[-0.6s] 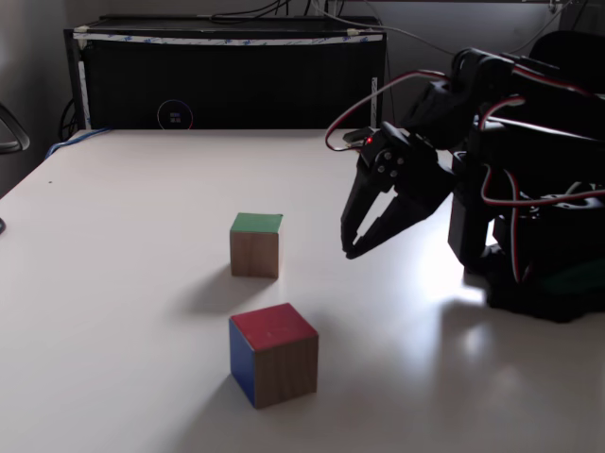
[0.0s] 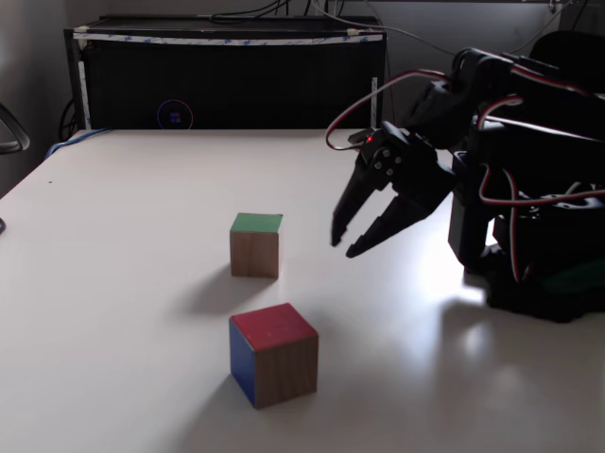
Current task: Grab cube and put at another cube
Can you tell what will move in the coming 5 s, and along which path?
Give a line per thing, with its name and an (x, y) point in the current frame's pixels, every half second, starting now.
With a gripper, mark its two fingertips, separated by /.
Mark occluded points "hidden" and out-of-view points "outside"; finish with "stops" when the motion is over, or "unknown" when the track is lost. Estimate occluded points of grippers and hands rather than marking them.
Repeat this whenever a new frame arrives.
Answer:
wooden cube with green top: (255, 245) (255, 245) (255, 245) (253, 245) (250, 244) (246, 244) (246, 241) (261, 226) (288, 212) (291, 243) (285, 276)
black robot gripper: (334, 244)/(349, 256) (290, 231)/(323, 244) (246, 218)/(297, 232) (224, 221)/(284, 235) (217, 233)/(280, 247) (209, 245)/(276, 260) (213, 245)/(271, 258) (228, 230)/(288, 242) (248, 221)/(320, 226) (247, 258)/(327, 250) (240, 294)/(324, 281)

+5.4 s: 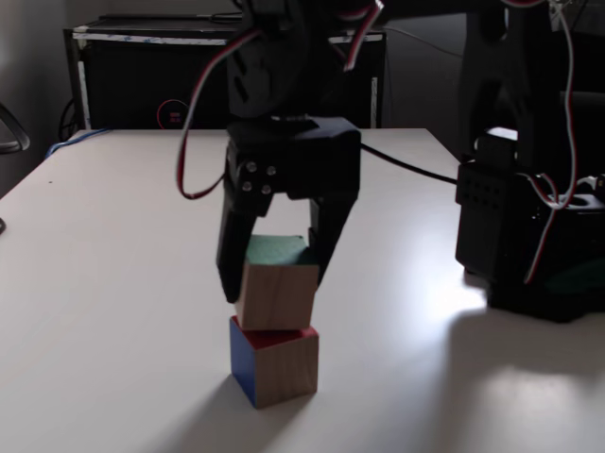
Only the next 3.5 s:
black robot gripper: (232, 302)/(315, 290) (217, 309)/(315, 297) (210, 261)/(320, 260) (292, 64)/(311, 111) (324, 163)/(328, 177) (340, 231)/(343, 238) (347, 255)/(351, 262) (350, 256)/(354, 262)

